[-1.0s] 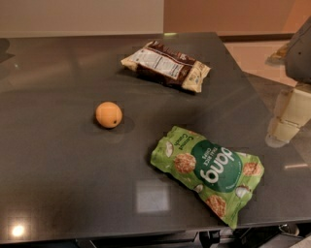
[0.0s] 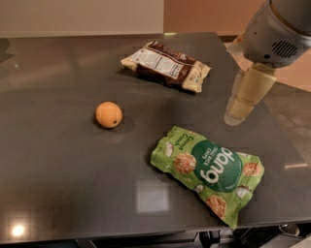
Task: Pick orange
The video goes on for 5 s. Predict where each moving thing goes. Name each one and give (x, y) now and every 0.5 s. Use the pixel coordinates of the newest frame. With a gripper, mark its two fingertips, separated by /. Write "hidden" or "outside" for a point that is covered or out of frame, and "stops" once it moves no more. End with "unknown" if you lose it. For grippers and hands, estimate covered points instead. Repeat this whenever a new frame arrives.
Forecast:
orange: (109, 115) (109, 115) (109, 115) (109, 115) (109, 115) (109, 115) (109, 115) (109, 115) (109, 114) (111, 107) (113, 95)
robot gripper: (232, 121)/(230, 49) (197, 117)/(199, 49) (165, 115)/(171, 50) (140, 120)/(149, 59) (122, 127)/(131, 72) (111, 133)/(119, 82) (109, 133)/(116, 85) (107, 134)/(113, 89) (108, 127)/(111, 106) (111, 121)/(113, 99) (115, 110)/(117, 87)

